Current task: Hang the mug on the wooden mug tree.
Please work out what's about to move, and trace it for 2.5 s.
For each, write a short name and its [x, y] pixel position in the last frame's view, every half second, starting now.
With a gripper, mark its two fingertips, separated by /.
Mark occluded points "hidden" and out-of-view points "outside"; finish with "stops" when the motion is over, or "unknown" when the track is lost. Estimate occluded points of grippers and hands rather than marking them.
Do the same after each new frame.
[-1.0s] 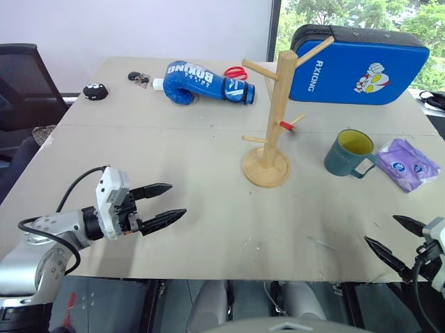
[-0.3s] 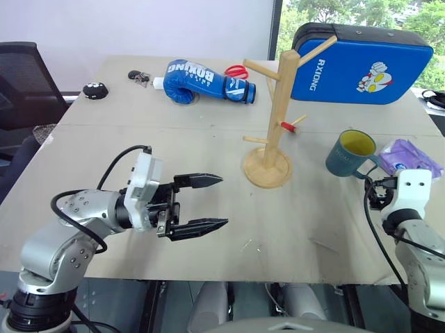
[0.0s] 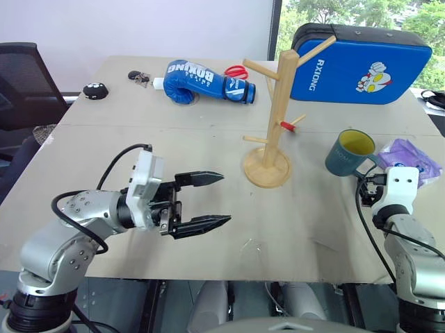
teal mug with yellow interior: [350, 153] [351, 159] [327, 167] [301, 161] [285, 156] [280, 152]
left gripper: [225, 177]/[232, 217] [225, 173]/[234, 213] [203, 165]/[216, 200] [193, 167]/[204, 201] [189, 164]/[201, 197] [188, 166]/[202, 194]
right gripper: [375, 171]/[361, 176] [373, 163]/[366, 169] [350, 152]/[347, 158] [330, 142]/[323, 152] [319, 135]/[307, 151] [323, 135]/[307, 157]

